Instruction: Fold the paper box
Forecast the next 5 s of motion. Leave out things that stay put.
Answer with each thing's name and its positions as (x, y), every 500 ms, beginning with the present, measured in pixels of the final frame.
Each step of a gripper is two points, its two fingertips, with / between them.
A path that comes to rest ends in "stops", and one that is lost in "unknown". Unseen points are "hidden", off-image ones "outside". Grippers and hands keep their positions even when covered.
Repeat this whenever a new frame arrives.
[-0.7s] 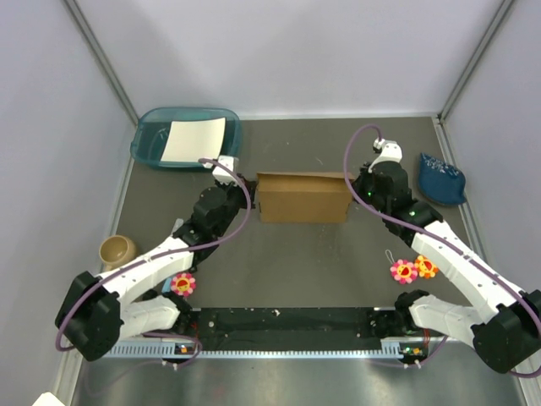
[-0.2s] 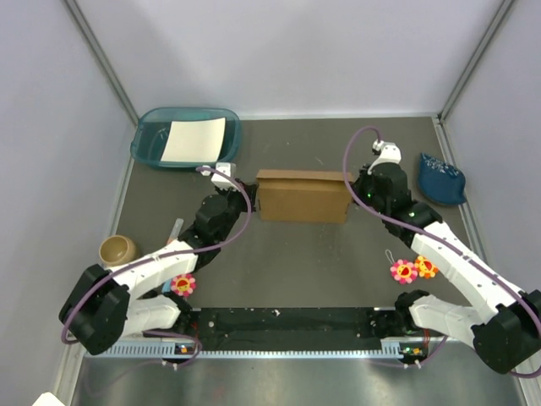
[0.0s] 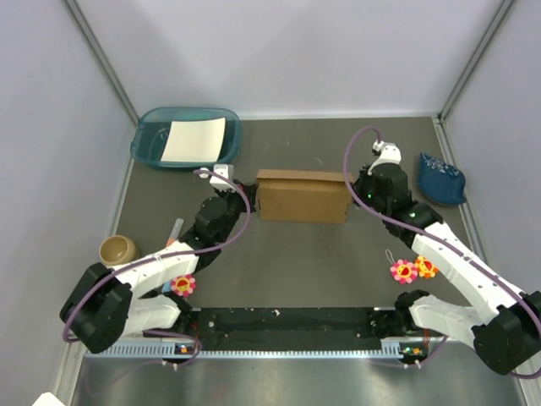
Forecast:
robot's left gripper: (257, 184)/(257, 184) (256, 183)/(256, 183) (257, 182)/(257, 182) (257, 182)/(257, 182) (255, 182)/(259, 182) (236, 191)/(249, 192) (239, 158)/(244, 157) (266, 166)/(266, 166) (267, 171)/(267, 171) (266, 171)/(266, 171) (260, 172)/(260, 172)
robot's right gripper: (353, 187)/(353, 187) (354, 187)/(360, 188) (355, 179)/(360, 179) (353, 175)/(356, 176) (350, 182)/(350, 182) (350, 179)/(350, 179) (350, 179)/(350, 179) (350, 180)/(350, 180) (350, 181)/(351, 181) (349, 181)/(349, 181) (342, 185)/(342, 185)

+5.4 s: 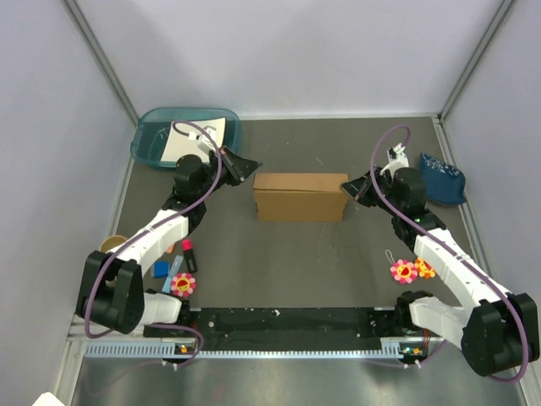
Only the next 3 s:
brown cardboard box: (301, 197) (301, 201) (299, 211) (289, 227) (289, 227) (287, 224) (286, 223)
robot's left gripper: (261, 162)/(261, 162) (262, 180)/(262, 180) (253, 214)/(254, 213) (237, 208)/(248, 206) (226, 226)/(238, 222) (227, 236)/(238, 232) (215, 223)/(230, 217)
robot's right gripper: (342, 185)/(342, 185) (342, 186)/(342, 186) (344, 215)/(347, 215) (350, 211)/(357, 213) (345, 227)/(353, 229) (335, 211)/(341, 213) (350, 191)/(358, 194)

